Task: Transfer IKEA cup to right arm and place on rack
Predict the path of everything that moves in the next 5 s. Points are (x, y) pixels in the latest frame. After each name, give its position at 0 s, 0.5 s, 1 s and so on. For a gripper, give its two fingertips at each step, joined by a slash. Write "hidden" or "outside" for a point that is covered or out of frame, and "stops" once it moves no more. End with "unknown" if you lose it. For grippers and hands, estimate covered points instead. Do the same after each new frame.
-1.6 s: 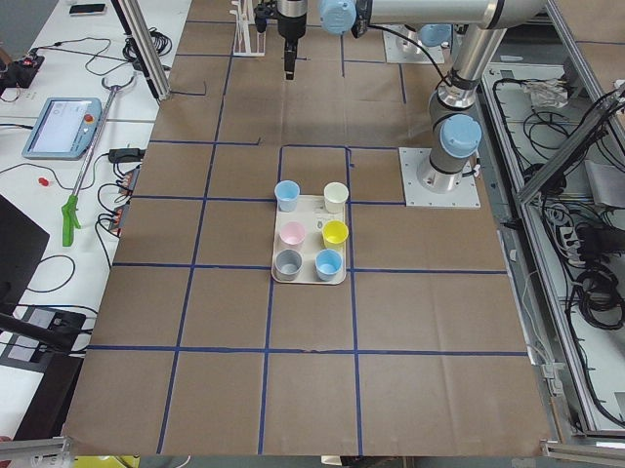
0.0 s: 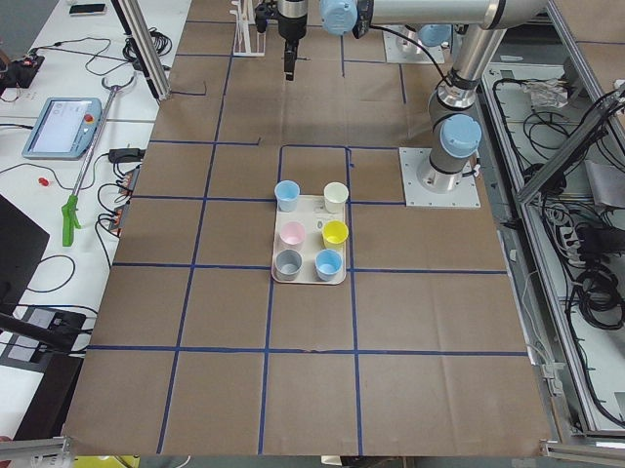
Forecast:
light blue cup: (287, 196) (287, 196) (287, 196) (287, 196) (287, 196) (287, 196) (287, 196) (288, 197) (288, 179) (287, 159) (280, 135)
robot's left gripper: (290, 82)/(293, 62) (285, 118)/(289, 96) (293, 152)/(295, 128) (293, 171)/(295, 148) (284, 188)/(287, 165) (288, 195)/(289, 173) (289, 195)/(291, 174) (289, 188)/(290, 185) (290, 179)/(290, 178) (294, 149)/(294, 149) (282, 122)/(282, 121)
robot's right gripper: outside outside outside outside outside outside outside outside outside (302, 1)/outside (287, 4)/(294, 4)

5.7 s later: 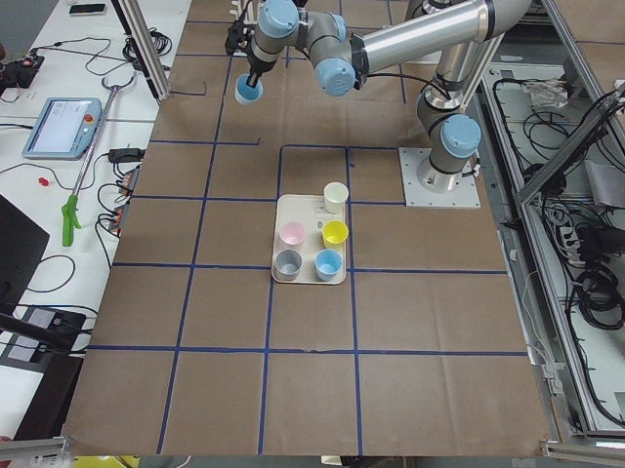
light blue cup: (248, 90) (253, 75) (257, 61) (259, 49) (260, 42) stops
robot's left gripper: (252, 78)/(252, 77) (255, 58)/(256, 58) (270, 52)/(271, 52) (271, 41)/(271, 40) (271, 36)/(271, 36) stops
robot's right gripper: outside/(286, 15) (268, 1)/(281, 24) (263, 9)/(276, 31) (264, 14)/(277, 35) (260, 17)/(274, 38) (255, 22)/(269, 43) (253, 27)/(268, 47) (252, 33)/(267, 53) stops

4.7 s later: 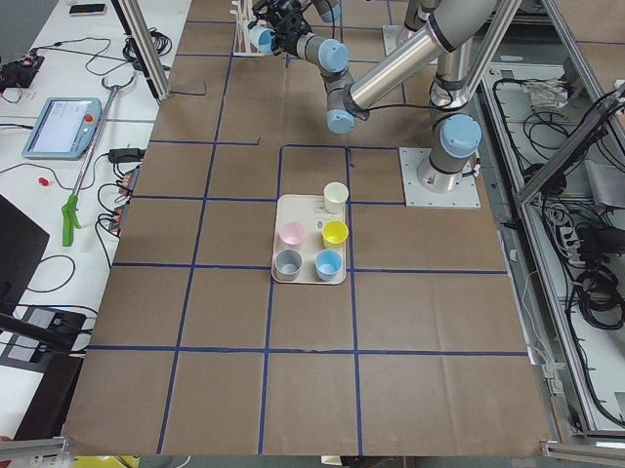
light blue cup: (262, 40) (262, 39) (262, 38) (262, 37) hidden hidden hidden hidden hidden (230, 3) (230, 7)
robot's left gripper: (272, 34)/(273, 34) (272, 34)/(273, 34) (268, 38)/(278, 28) (265, 42)/(283, 24) (259, 54)/(275, 32) (251, 67)/(262, 41) (259, 77)/(262, 52) (287, 80)/(288, 60) (297, 82)/(298, 62) (301, 86)/(302, 67) (325, 124)/(325, 103)
robot's right gripper: (250, 31)/(265, 51) (250, 36)/(262, 51) (251, 36)/(262, 50) (247, 32)/(258, 47) (233, 12)/(242, 26) outside outside outside outside outside (223, 5)/outside

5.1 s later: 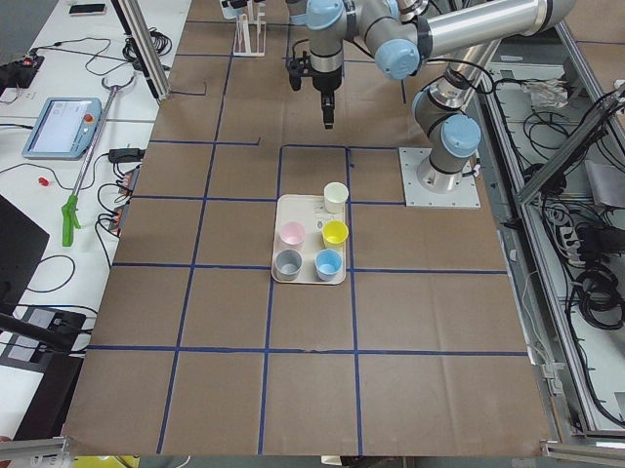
light blue cup: (230, 8) (233, 17) stops
cream cup: (335, 197) (335, 197) (335, 197) (335, 197) (335, 197) (335, 197) (337, 199) (338, 201) (331, 199) (306, 169) (275, 130)
robot's left gripper: (334, 135)/(333, 113) (350, 156)/(348, 133) (342, 167)/(341, 144) (338, 181)/(337, 158) (337, 191)/(336, 169) (341, 196)/(340, 174) (342, 199)/(341, 179) (340, 193)/(340, 190) (327, 183)/(327, 182) (315, 141)/(315, 141) (278, 119)/(278, 119)
robot's right gripper: (223, 6)/outside (224, 7)/outside outside outside outside outside outside outside/(244, 4) outside/(248, 12) outside/(252, 18) outside/(252, 18)

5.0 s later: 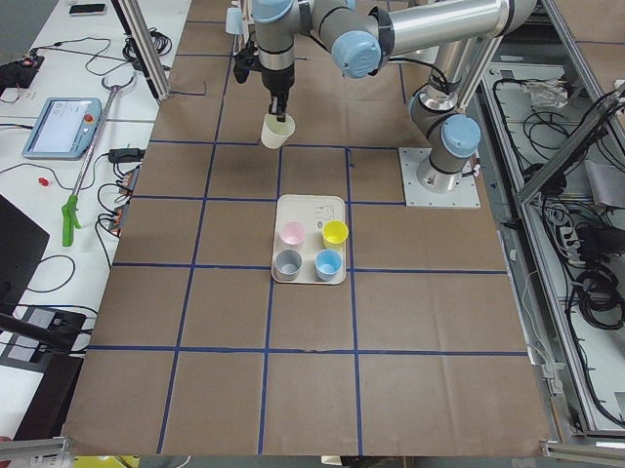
cream cup: (276, 131) (244, 102) (227, 78) (244, 64) (262, 50) (268, 50) stops
robot's left gripper: (279, 120)/(279, 119) (238, 91)/(238, 90) (237, 66)/(237, 65) (259, 52)/(260, 52) (273, 47)/(274, 46) (278, 48)/(279, 48) stops
robot's right gripper: outside/(252, 18) outside/(253, 18) outside/(253, 18) outside/(253, 19) outside/(254, 20) (249, 10)/(260, 31) (257, 24)/(270, 43) (262, 33)/(276, 51) stops

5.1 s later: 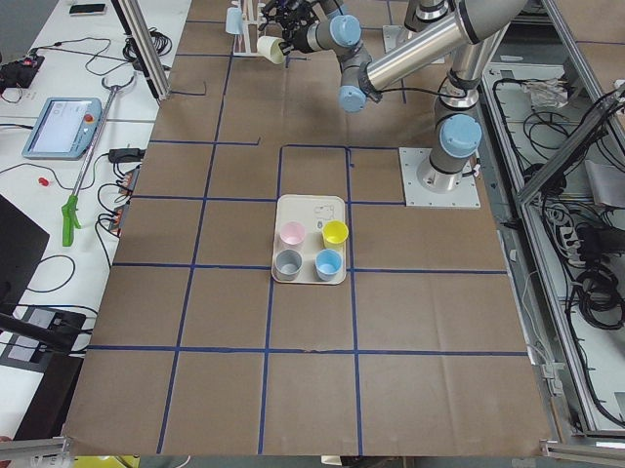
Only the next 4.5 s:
cream cup: (270, 50) (270, 50) (271, 50) (271, 50) (271, 51) (271, 50) (271, 49) (271, 48) (258, 30) (245, 11)
robot's left gripper: (280, 47)/(281, 46) (280, 47)/(281, 46) (281, 47)/(281, 47) (281, 47)/(281, 47) (281, 47)/(281, 46) (281, 46)/(281, 46) (278, 47)/(283, 43) (274, 48)/(291, 36) (280, 57)/(296, 41) (291, 68)/(303, 48)
robot's right gripper: (261, 33)/(276, 52) (261, 35)/(277, 54) (263, 40)/(278, 58) (261, 41)/(277, 59) (261, 44)/(277, 62) (262, 47)/(274, 61) (261, 46)/(273, 59) (261, 45)/(273, 59) (247, 29)/(259, 44) outside/(239, 14)

